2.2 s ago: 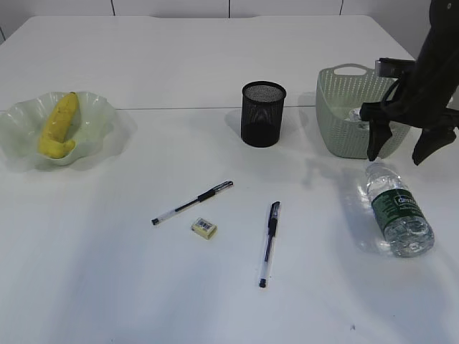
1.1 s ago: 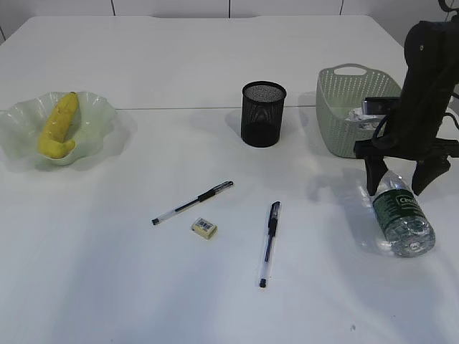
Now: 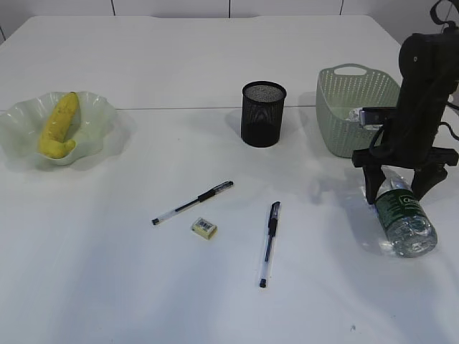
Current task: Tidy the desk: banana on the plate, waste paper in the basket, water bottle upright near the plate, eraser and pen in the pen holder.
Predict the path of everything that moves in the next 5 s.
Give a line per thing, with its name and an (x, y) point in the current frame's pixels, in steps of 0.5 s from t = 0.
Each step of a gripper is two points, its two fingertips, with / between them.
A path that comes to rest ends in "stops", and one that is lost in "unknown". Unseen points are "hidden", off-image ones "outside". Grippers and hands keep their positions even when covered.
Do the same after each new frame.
clear water bottle with green label: (402, 212) (402, 212) (400, 212) (399, 211) (398, 211) (398, 211) (397, 211) (399, 212) (406, 215) (405, 208) (382, 176)
robot's right gripper: (372, 202)/(410, 202) (373, 202)/(409, 202) (370, 201)/(408, 201) (368, 198)/(406, 198) (366, 194)/(403, 194) (365, 199)/(403, 199) (363, 193)/(400, 192) (364, 192)/(398, 192) (375, 198)/(405, 197) (381, 200)/(405, 199) (357, 157)/(380, 159)

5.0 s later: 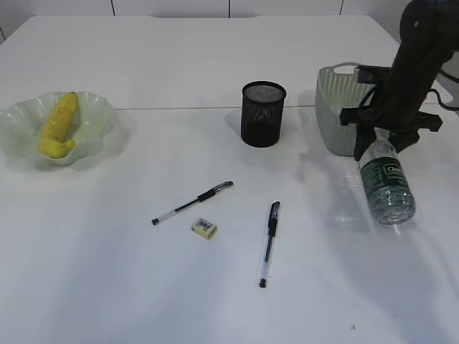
clear water bottle with green label: (384, 177) (355, 168) (320, 156) (276, 107) (263, 81) (260, 64) (257, 48) (254, 26) (250, 10) (247, 7) (246, 6)
robot's right gripper: (360, 160)/(383, 162) (332, 147)/(353, 153) (298, 132)/(316, 141) (257, 70)/(266, 85) (251, 43)/(258, 56) (251, 18)/(257, 22) (236, 11)/(243, 10) outside outside outside outside

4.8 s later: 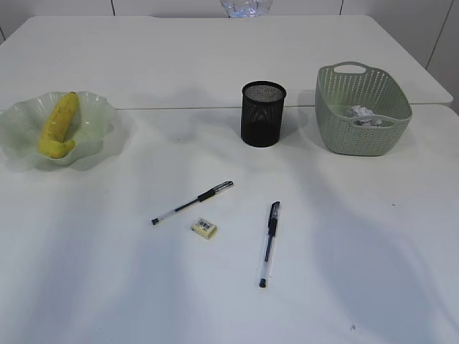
clear water bottle with green label: (246, 6) (246, 6) (247, 7) (247, 7) (232, 8) (205, 11) (175, 16) (163, 18) (139, 21) stops
robot's left gripper: outside outside (75, 48)/(84, 54) (76, 40)/(84, 43) (93, 29)/(107, 31) (111, 22)/(125, 19) outside outside outside stops

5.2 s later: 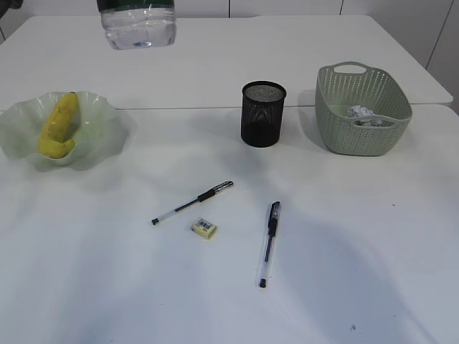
clear water bottle with green label: (137, 21) (137, 21) (137, 21) (137, 21) (136, 21) (136, 24) (136, 25) (135, 25) (131, 25) (124, 24) (123, 24)

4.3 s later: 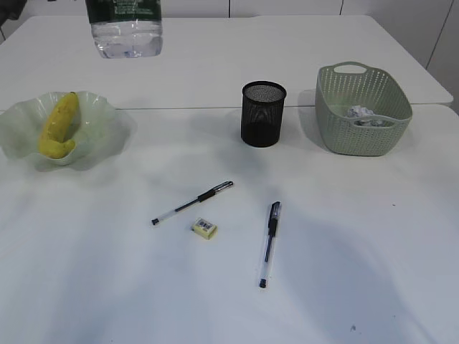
clear water bottle with green label: (125, 24) (124, 24) (122, 24) (122, 24) (107, 23) (75, 26) (43, 31) (31, 27) (33, 26) (37, 28) (30, 34)
robot's left gripper: outside outside outside outside outside outside (58, 0)/(79, 13) outside outside outside (36, 4)/(56, 13)
robot's right gripper: outside outside outside outside outside outside outside outside outside (223, 5)/outside (226, 7)/outside

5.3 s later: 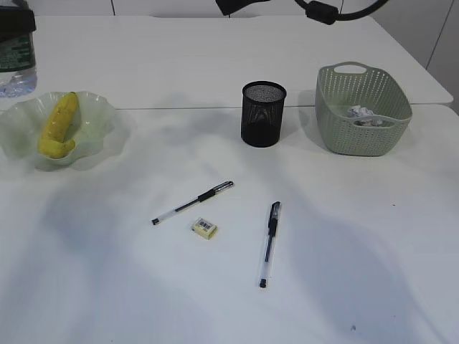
clear water bottle with green label: (14, 42) (11, 83) (13, 116) (14, 129) (20, 134) hidden hidden hidden hidden (1, 172) (2, 172)
robot's left gripper: (14, 15)/(29, 25) (9, 72)/(23, 85) (20, 131)/(35, 141) (18, 137)/(34, 147) (33, 138)/(45, 152) (41, 157)/(52, 172) (19, 155)/(32, 168) outside outside/(1, 172) outside outside/(2, 165)
robot's right gripper: (226, 5)/outside (227, 5)/outside (228, 19)/(251, 5) (229, 18)/(252, 2) (228, 17)/(252, 1) (228, 16)/outside (229, 16)/outside (229, 16)/outside (229, 16)/outside (229, 13)/outside (229, 13)/outside

